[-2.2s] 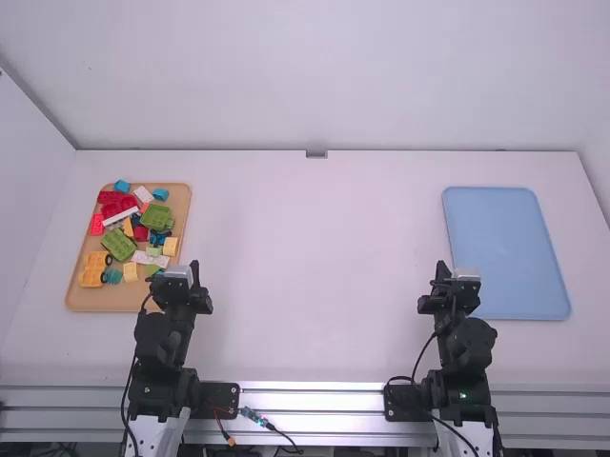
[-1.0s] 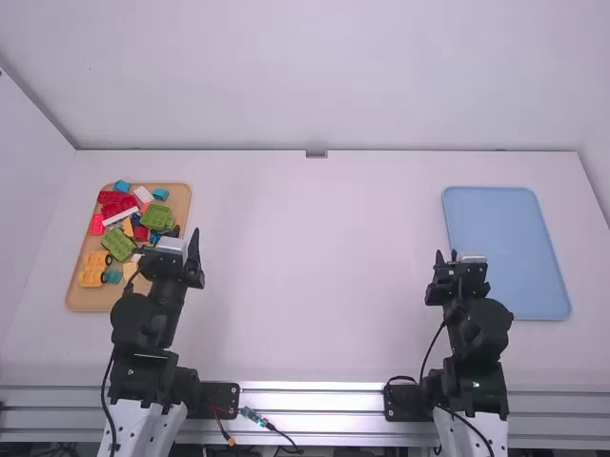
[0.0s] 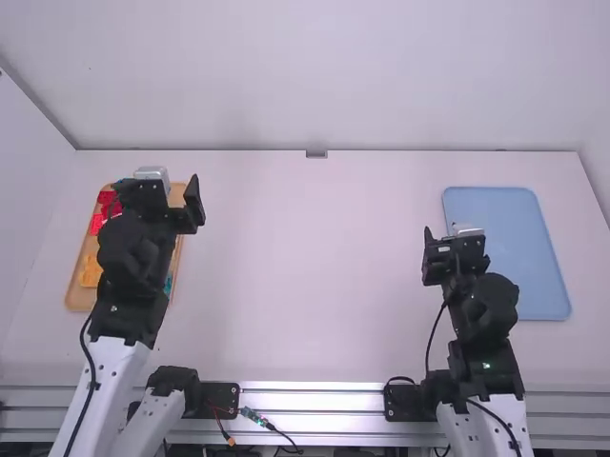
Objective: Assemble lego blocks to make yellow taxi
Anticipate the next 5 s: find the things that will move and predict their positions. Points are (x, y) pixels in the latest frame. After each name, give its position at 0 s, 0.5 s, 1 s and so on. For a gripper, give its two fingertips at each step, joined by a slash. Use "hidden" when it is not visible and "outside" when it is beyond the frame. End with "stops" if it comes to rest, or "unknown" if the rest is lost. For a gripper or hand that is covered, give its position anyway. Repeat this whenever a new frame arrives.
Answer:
robot's left gripper: (154, 178)/(194, 177) (167, 184)/(214, 184) (172, 192)/(216, 189) (156, 197)/(200, 192) (90, 226)/(133, 213) (50, 242)/(93, 234) (59, 253)/(91, 256) (70, 261)/(99, 264) (72, 266)/(101, 268) (74, 271)/(102, 273) (76, 274)/(104, 275)
robot's right gripper: (427, 228)/(451, 225) (427, 193)/(465, 190) (412, 173)/(462, 168) (403, 166)/(450, 161) (394, 165)/(437, 159) (389, 175)/(429, 169) stops

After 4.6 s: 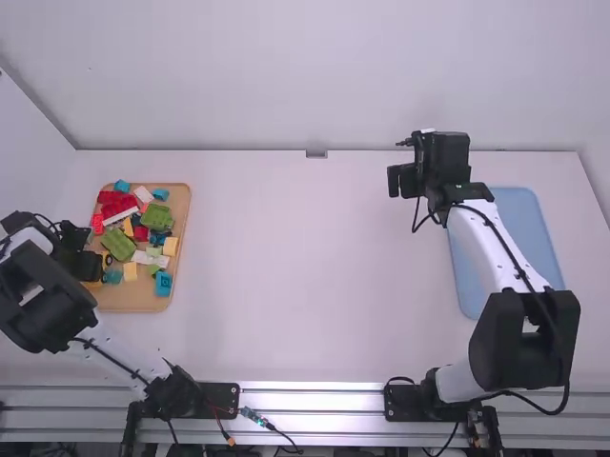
yellow lego car base with wheels: (94, 269) (94, 269) (94, 269) (95, 270) (94, 272) (93, 273) (92, 271) (91, 268) (87, 231) (185, 204) (248, 221)
robot's left gripper: (72, 273)/(101, 274) (76, 273)/(104, 274) (74, 270)/(102, 272) (78, 274)/(104, 274) (78, 281)/(105, 281) (77, 284)/(105, 284) (80, 283)/(102, 282) (80, 282)/(101, 280) (76, 243)/(98, 241) (157, 194)/(177, 201) (276, 234)/(285, 254)

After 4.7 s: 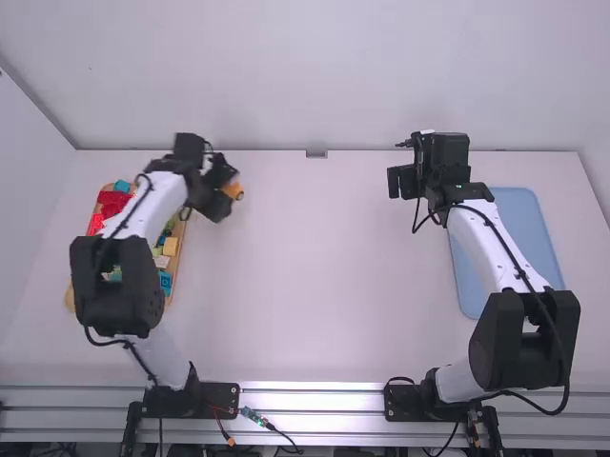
yellow lego car base with wheels: (225, 193) (264, 240) (302, 287) stops
robot's left gripper: (214, 201)/(231, 213) (290, 260)/(293, 281) (291, 276)/(292, 297) (285, 263)/(287, 299) (222, 200)/(242, 234) (90, 227)/(135, 218) (102, 259)/(140, 243) (112, 270)/(149, 256) (116, 264)/(138, 255) (119, 267)/(140, 258) (117, 275)/(139, 265)
robot's right gripper: (389, 175)/(429, 167) (402, 179)/(442, 174) (399, 181)/(439, 175) (399, 180)/(439, 175) stops

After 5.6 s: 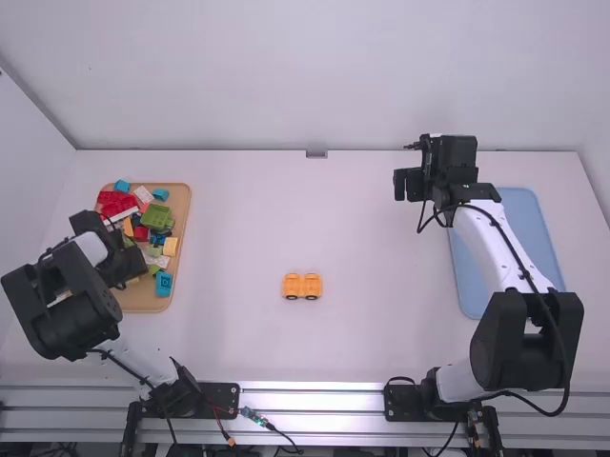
pale yellow lego block: (132, 273) (132, 273) (132, 273) (134, 272) (135, 273) (131, 263) (178, 237) (250, 259) (251, 274) (253, 282) (254, 282)
robot's left gripper: (122, 279)/(143, 270) (123, 274)/(145, 267) (124, 269)/(146, 263) (130, 269)/(143, 265) (131, 270)/(142, 266) (124, 263)/(134, 258) (185, 229)/(195, 231) (255, 251)/(257, 261) (258, 269)/(260, 278) (258, 273)/(261, 294) (257, 250)/(262, 284)

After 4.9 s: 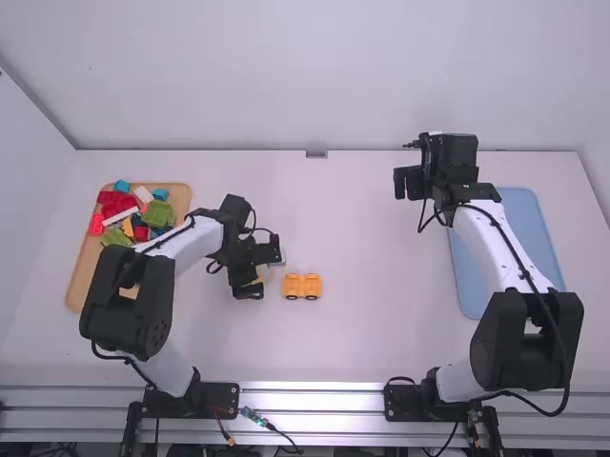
robot's left gripper: (256, 264)/(261, 297) (248, 213)/(258, 248) (241, 190)/(249, 227) (246, 208)/(248, 244) (263, 229)/(259, 267) (269, 246)/(265, 284) (270, 253)/(266, 291) (266, 247)/(267, 285) (266, 250)/(267, 287) (266, 254)/(268, 291) (266, 259)/(268, 296)
robot's right gripper: (395, 176)/(435, 169) (396, 180)/(435, 172) (396, 180)/(435, 171) (375, 210)/(401, 185) (355, 242)/(366, 204) (335, 262)/(342, 222) (317, 279)/(321, 240) (312, 296)/(314, 258) (303, 305)/(309, 267) (298, 304)/(302, 268) (298, 300)/(300, 271)

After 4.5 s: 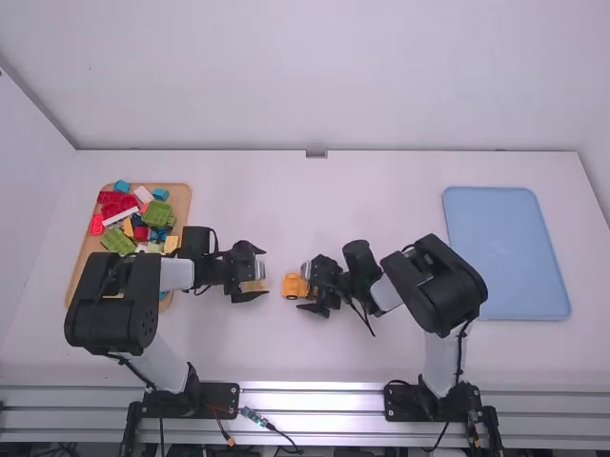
robot's left gripper: (266, 254)/(268, 291) (266, 259)/(268, 296) (257, 259)/(261, 290) (257, 262)/(261, 292) (260, 264)/(262, 291) (261, 269)/(262, 291) (261, 276)/(262, 290) (262, 275)/(262, 286) (272, 267)/(272, 282) (266, 261)/(266, 284) (265, 265)/(269, 283)

